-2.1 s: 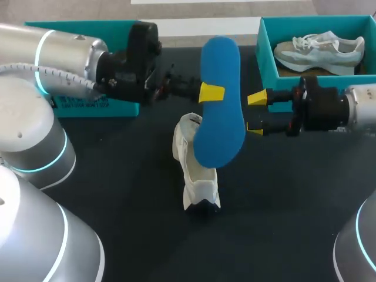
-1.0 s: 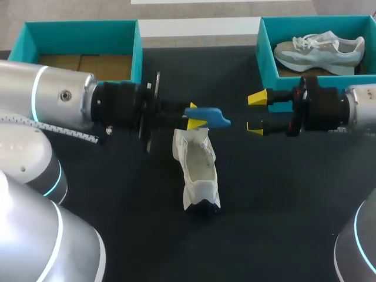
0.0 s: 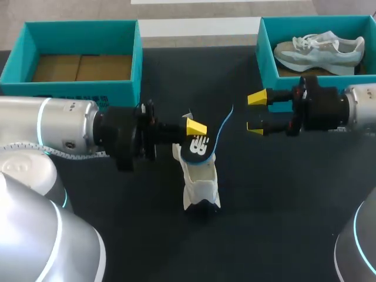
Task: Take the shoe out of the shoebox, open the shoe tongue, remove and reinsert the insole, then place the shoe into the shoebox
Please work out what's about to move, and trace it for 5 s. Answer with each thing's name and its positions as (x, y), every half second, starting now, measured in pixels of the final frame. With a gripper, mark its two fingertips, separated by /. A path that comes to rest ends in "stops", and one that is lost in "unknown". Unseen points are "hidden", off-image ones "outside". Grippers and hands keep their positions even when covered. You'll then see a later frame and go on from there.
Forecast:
black and blue insole: (207, 126) (205, 125) (205, 127) (219, 129) (224, 127) (225, 128) (224, 131) (224, 134) (224, 136) stops
robot's left gripper: (206, 134)/(206, 136) (203, 135)/(203, 137) (206, 142)/(205, 143) (220, 146)/(219, 147) (228, 145)/(227, 146) (223, 143)/(219, 152) (206, 118)/(193, 141) (217, 110)/(193, 131) (222, 105)/(191, 125) (231, 101)/(196, 114) (237, 103)/(199, 111)
robot's right gripper: (247, 105)/(247, 128) (247, 104)/(246, 128) (237, 105)/(235, 130) (224, 111)/(223, 124) (221, 119)/(220, 123) (222, 121)/(222, 123) (224, 128)/(224, 130) (220, 133)/(220, 134) stops

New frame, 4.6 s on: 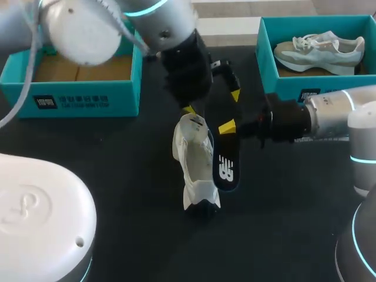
robot's left gripper: (233, 101)/(197, 113) (237, 103)/(200, 110) (243, 103)/(205, 110) (242, 107)/(205, 118) (222, 113)/(190, 128) (209, 114)/(184, 133) (203, 113)/(185, 135) (208, 110)/(196, 133) (215, 116)/(211, 126) (224, 116)/(221, 123) (229, 119)/(228, 121)

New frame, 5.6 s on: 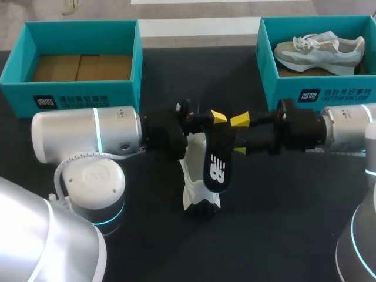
black and blue insole: (219, 140) (201, 150) (184, 158) (177, 161) (177, 161) (176, 161) (167, 165) (160, 171) (160, 178) (160, 186) (160, 189)
robot's left gripper: (225, 122)/(225, 124) (212, 127)/(212, 129) (193, 136)/(193, 138) (188, 138)/(188, 140) (188, 138)/(188, 140) (188, 137)/(188, 139) (183, 143)/(183, 145) (177, 166)/(177, 168) (178, 172)/(178, 174) stops
robot's right gripper: (230, 127)/(229, 146) (245, 127)/(244, 151) (248, 130)/(249, 153) (247, 127)/(249, 150) (239, 130)/(245, 140) (240, 141)/(245, 133) (240, 142)/(246, 120) (235, 168)/(240, 137) (226, 177)/(228, 147) (220, 176)/(222, 146) (223, 184)/(219, 153)

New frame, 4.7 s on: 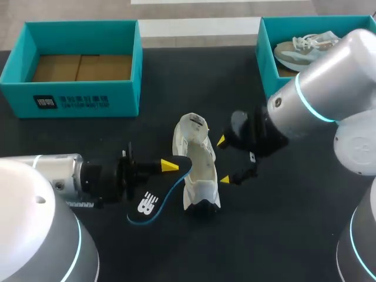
black and blue insole: (160, 189) (161, 189) (171, 192) (184, 191) (191, 190) (194, 186) (196, 181) (196, 175) (198, 173) stops
robot's left gripper: (178, 172)/(178, 174) (178, 171)/(178, 174) (191, 176)/(191, 179) (202, 175)/(202, 178) (207, 176)/(207, 178) (209, 174)/(210, 177) (206, 171)/(206, 173) (204, 166)/(204, 169) (206, 154)/(207, 167) (204, 162)/(205, 173) (199, 172)/(199, 174)

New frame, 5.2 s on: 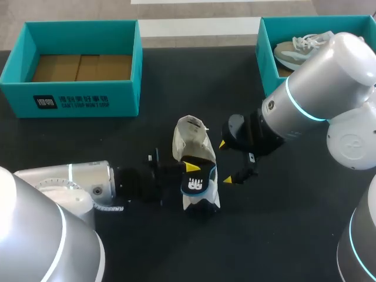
black and blue insole: (198, 172) (198, 165) (199, 161) (199, 163) (199, 159) stops
robot's left gripper: (199, 172)/(199, 174) (197, 169)/(197, 171) (200, 161)/(200, 172) (197, 175)/(197, 177) (197, 170)/(197, 172) (198, 164)/(199, 175) (196, 179)/(196, 180) (194, 167)/(194, 169) (198, 167)/(198, 176) (195, 174)/(195, 176) (199, 160)/(199, 180)

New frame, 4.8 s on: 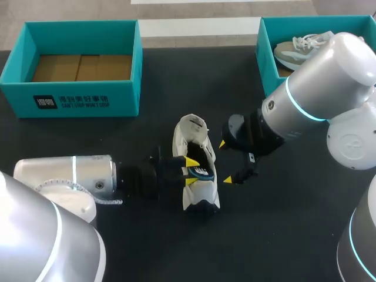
robot's left gripper: (198, 168)/(198, 177) (196, 153)/(193, 181) (190, 133)/(180, 165) (192, 128)/(173, 157) (191, 137)/(168, 161) (200, 125)/(183, 133) (199, 146)/(199, 146) (198, 157)/(197, 157) (194, 169)/(193, 169) (198, 177)/(197, 177) (194, 176)/(193, 176)
robot's right gripper: (227, 183)/(223, 153) (227, 183)/(223, 153) (235, 179)/(231, 149) (261, 158)/(254, 128) (280, 142)/(271, 111) stops

